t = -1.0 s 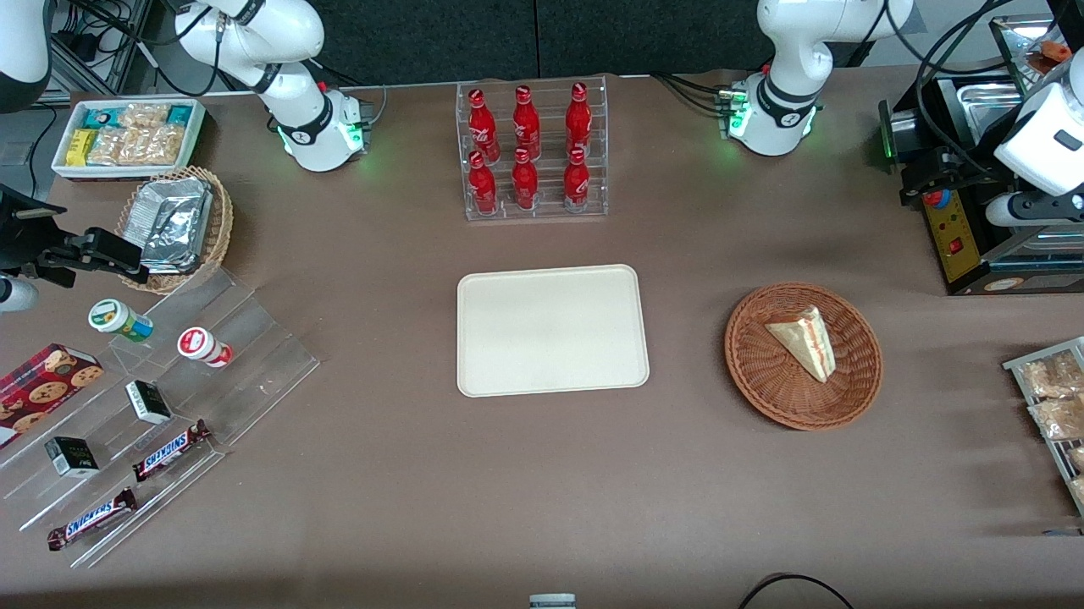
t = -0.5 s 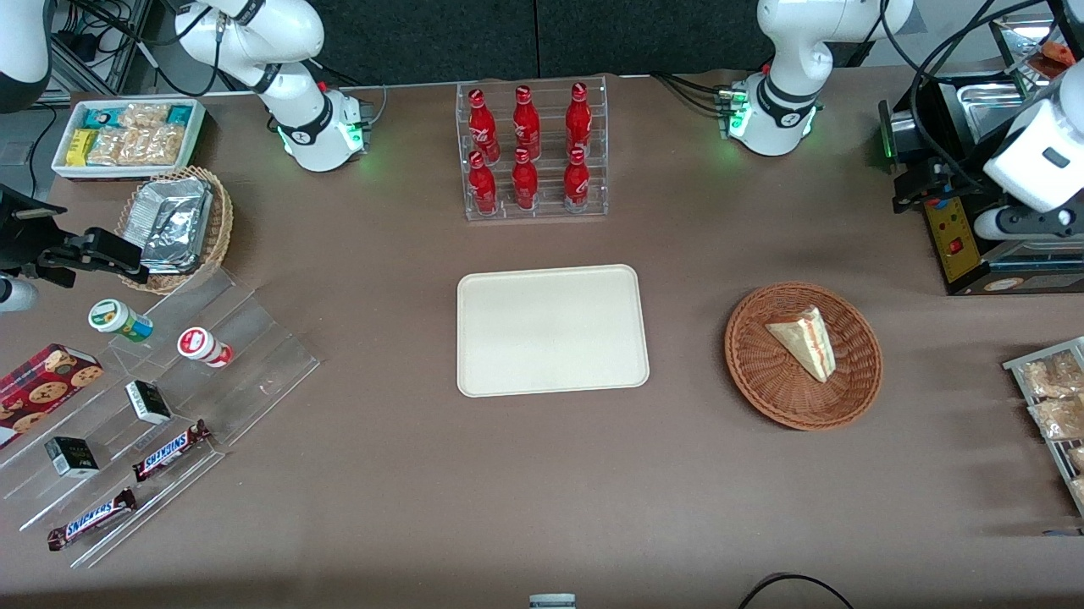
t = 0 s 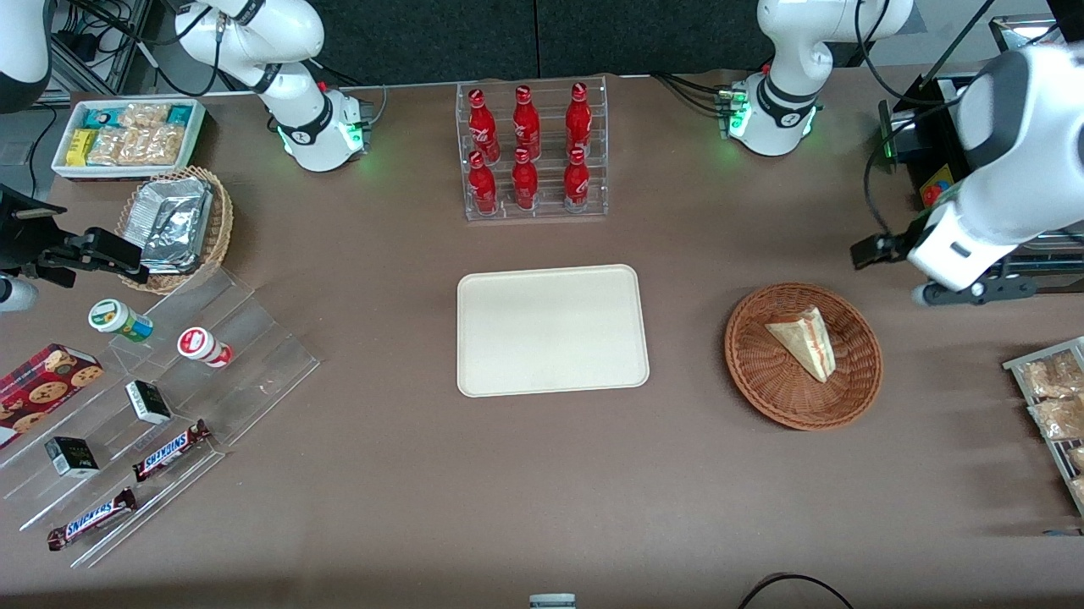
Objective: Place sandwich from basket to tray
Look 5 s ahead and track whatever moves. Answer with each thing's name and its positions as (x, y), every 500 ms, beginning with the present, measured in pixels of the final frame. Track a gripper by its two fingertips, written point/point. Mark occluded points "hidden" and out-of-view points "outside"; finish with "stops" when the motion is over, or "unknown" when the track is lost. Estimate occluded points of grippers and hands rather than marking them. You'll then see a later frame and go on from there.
triangular wrapped sandwich: (806, 340) (806, 340) (806, 340) (806, 340) (811, 333) (816, 325) (821, 317) (727, 310) (625, 304) (577, 306) (553, 310)
gripper: (859, 264)/(919, 258) (829, 301)/(872, 277) (810, 318)/(845, 294) (797, 331)/(831, 306) (791, 333)/(817, 313) (797, 333)/(806, 325) (818, 302)/(824, 297) (723, 267)/(731, 264) (615, 267)/(624, 265) (557, 279)/(564, 278) (552, 290)/(559, 289)

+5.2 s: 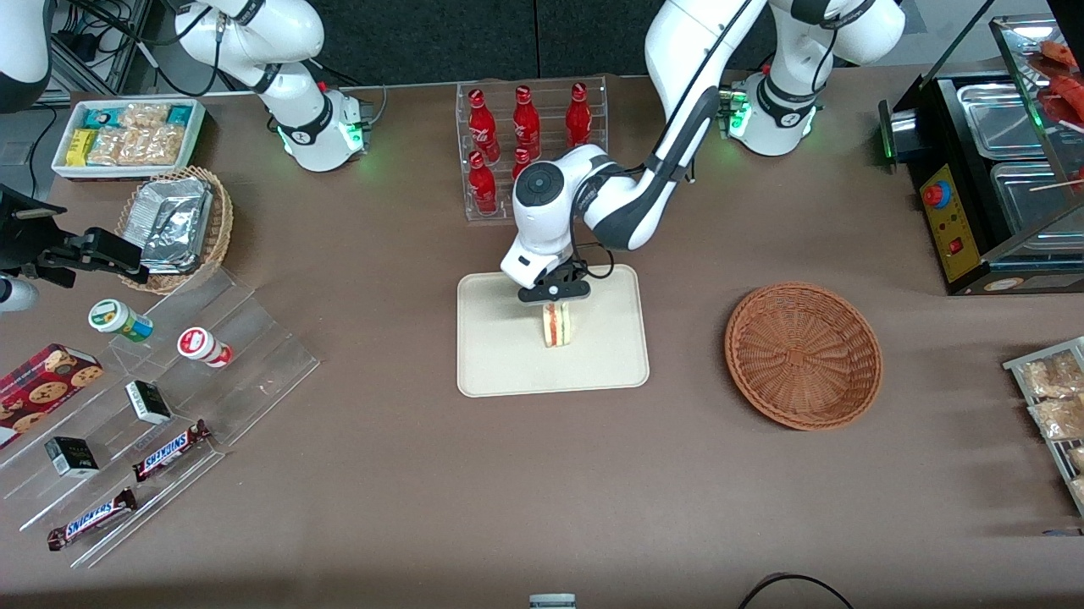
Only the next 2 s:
gripper: (552, 292)/(559, 292) (539, 294)/(569, 290) (576, 286)/(625, 270) (666, 258)/(721, 236) (788, 240)/(853, 226)

